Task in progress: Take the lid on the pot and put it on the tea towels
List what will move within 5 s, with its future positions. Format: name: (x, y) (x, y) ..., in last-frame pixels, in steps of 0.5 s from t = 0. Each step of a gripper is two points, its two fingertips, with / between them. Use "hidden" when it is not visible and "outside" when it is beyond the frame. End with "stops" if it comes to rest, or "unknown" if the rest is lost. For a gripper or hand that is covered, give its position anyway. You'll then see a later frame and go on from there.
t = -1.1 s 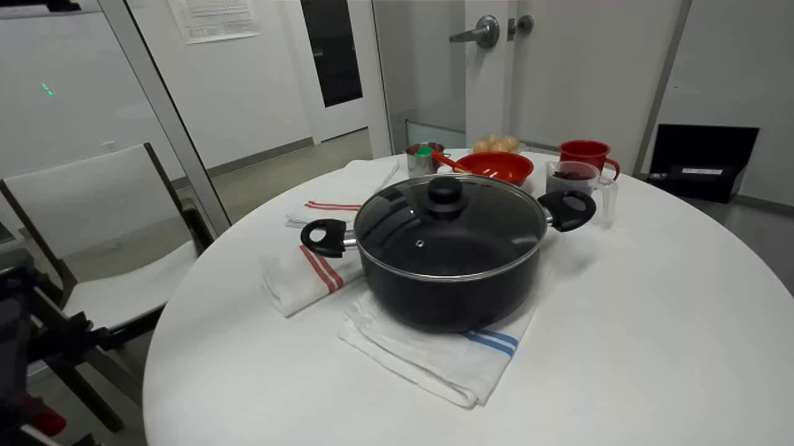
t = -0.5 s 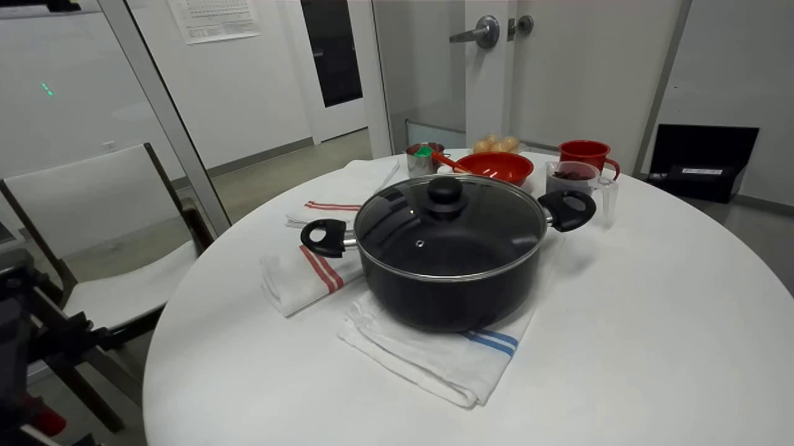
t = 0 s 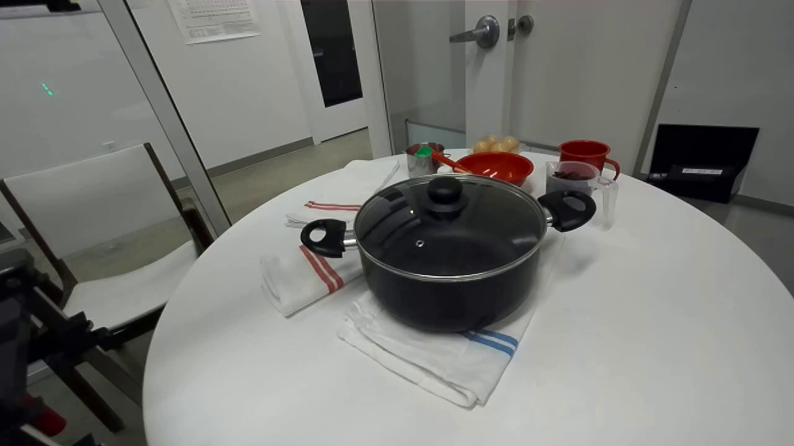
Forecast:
glass lid with black knob: (450, 224) (450, 224) (450, 224) (450, 224) (450, 224) (450, 224) (450, 224) (450, 224) (450, 224) (450, 224) (433, 194)
gripper: outside outside outside (306, 49)/(283, 48) (376, 133)/(356, 120) (417, 173)/(401, 155) (431, 198)/(418, 175) (443, 207)/(430, 182) (451, 205)/(441, 186) (449, 203)/(441, 189) (441, 189)/(433, 176)

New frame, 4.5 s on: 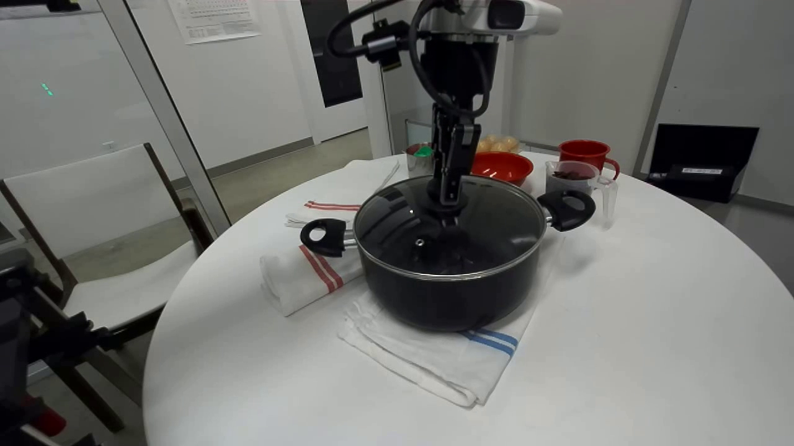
glass lid with black knob: (450, 224) (432, 192) (411, 156) (372, 111) (347, 98) (350, 120) (366, 161) (363, 191) (361, 208) stops
gripper: (449, 203)/(441, 189) (440, 187)/(431, 174) (413, 131)/(404, 122) (375, 83)/(364, 81) (349, 68)/(336, 71) (355, 91)/(342, 93) (371, 144)/(359, 143) (370, 176)/(359, 172) (365, 199)/(354, 193) (365, 198)/(350, 190) (360, 181)/(335, 172)

